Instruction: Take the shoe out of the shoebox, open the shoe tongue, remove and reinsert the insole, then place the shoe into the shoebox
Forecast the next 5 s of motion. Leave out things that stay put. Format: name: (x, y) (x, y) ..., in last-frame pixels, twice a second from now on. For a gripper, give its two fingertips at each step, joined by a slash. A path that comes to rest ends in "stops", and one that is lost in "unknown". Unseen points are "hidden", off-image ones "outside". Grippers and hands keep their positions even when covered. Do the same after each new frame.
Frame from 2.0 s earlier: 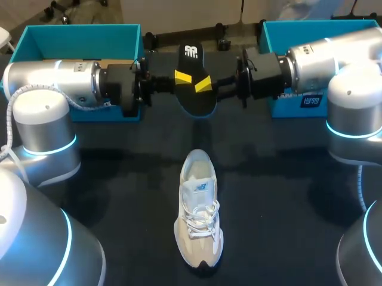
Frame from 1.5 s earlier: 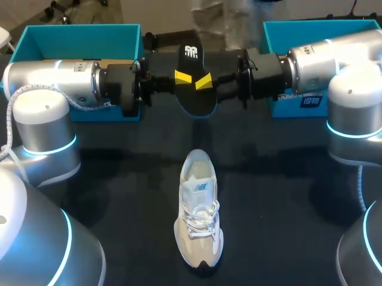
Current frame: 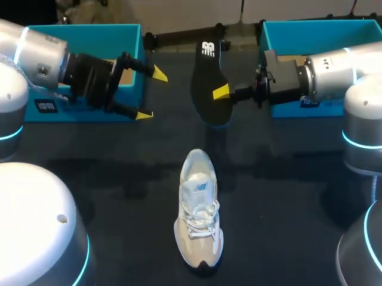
black insole: (211, 86) (217, 87) (220, 90) (215, 99) (205, 113) (200, 118) (200, 121) (200, 125) (199, 128) (197, 133) (201, 137)
robot's left gripper: (166, 81)/(153, 113) (168, 102)/(151, 134) (166, 121)/(153, 153) (164, 127)/(154, 154) (166, 149)/(154, 174) (164, 153)/(153, 179) (166, 157)/(155, 182) (169, 160)/(157, 185) stops
robot's right gripper: (214, 97)/(214, 98) (214, 98)/(214, 98) (223, 109)/(223, 110) (218, 119)/(219, 119) (207, 134)/(207, 134) (202, 139)/(202, 139) (199, 144)/(199, 144) (202, 148)/(202, 148) (198, 150)/(198, 150) (197, 154)/(197, 154) (200, 159)/(200, 158)

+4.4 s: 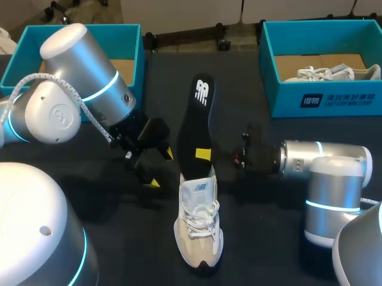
black insole: (196, 132) (200, 136) (201, 142) (201, 147) (201, 149) (199, 151) (199, 156) (197, 160) (195, 159) (194, 158) (193, 157)
robot's right gripper: (196, 153)/(196, 153) (200, 158)/(200, 157) (200, 162)/(200, 162) (200, 166)/(200, 166) (199, 169)/(199, 168) (199, 172)/(199, 171) (199, 176)/(200, 176) (196, 180)/(196, 179) (195, 180)/(195, 179) (194, 177)/(194, 177) (193, 176)/(194, 175)

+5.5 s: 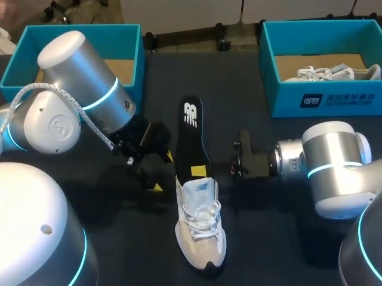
black insole: (193, 155) (195, 156) (195, 155) (196, 165) (197, 176) (196, 174) (197, 174) (199, 177) (200, 187) (198, 189) (198, 191)
robot's right gripper: (191, 172)/(192, 170) (189, 162)/(190, 160) (191, 159)/(191, 158) (193, 169)/(193, 169) (193, 180)/(193, 180) (189, 178)/(190, 176) (186, 168)/(188, 165) (190, 165)/(190, 165) (191, 180)/(191, 179) (186, 175)/(187, 173) (187, 167)/(188, 166)

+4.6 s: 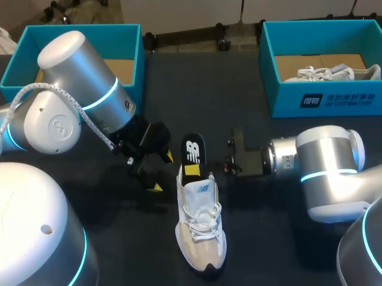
black insole: (198, 189) (199, 193) (200, 204) (199, 203) (200, 207) (200, 211) stops
robot's right gripper: (185, 171)/(186, 169) (188, 169)/(188, 169) (188, 182)/(188, 182) (184, 170)/(185, 168) (188, 173)/(188, 173) (184, 177)/(186, 176) (186, 170)/(186, 170) (185, 176)/(185, 176) (182, 166)/(185, 165) (191, 163)/(194, 162) (197, 161)/(202, 161)

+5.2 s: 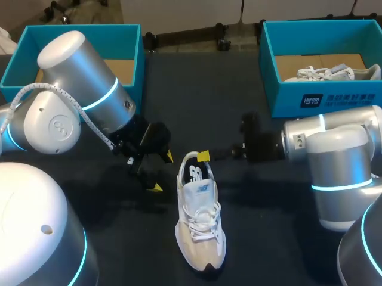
robot's left gripper: (169, 164)/(160, 189) (169, 164)/(160, 189) (161, 154)/(150, 179) (138, 140)/(128, 163) (119, 116)/(102, 138) (103, 99)/(82, 120) (98, 90)/(76, 111) (92, 89)/(66, 107) (86, 86)/(57, 100) stops
robot's right gripper: (198, 158)/(203, 158) (213, 157)/(220, 158) (223, 150)/(235, 154) (229, 139)/(246, 148) (222, 135)/(241, 141) (220, 145)/(222, 145) (207, 152)/(207, 152) (199, 155)/(199, 155) (183, 161)/(183, 161) (187, 166)/(187, 166) (187, 172)/(187, 172)

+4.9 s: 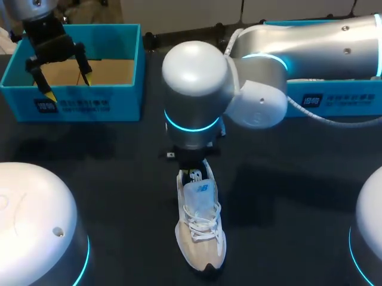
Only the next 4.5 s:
robot's right gripper: (188, 171)/(188, 171) (185, 176)/(185, 176) (197, 172)/(197, 172) (200, 176)/(200, 176) (204, 176)/(204, 176) (202, 181)/(202, 181) (199, 178)/(199, 178) (200, 183)/(200, 183) (206, 179)/(206, 179) (203, 186)/(203, 186)

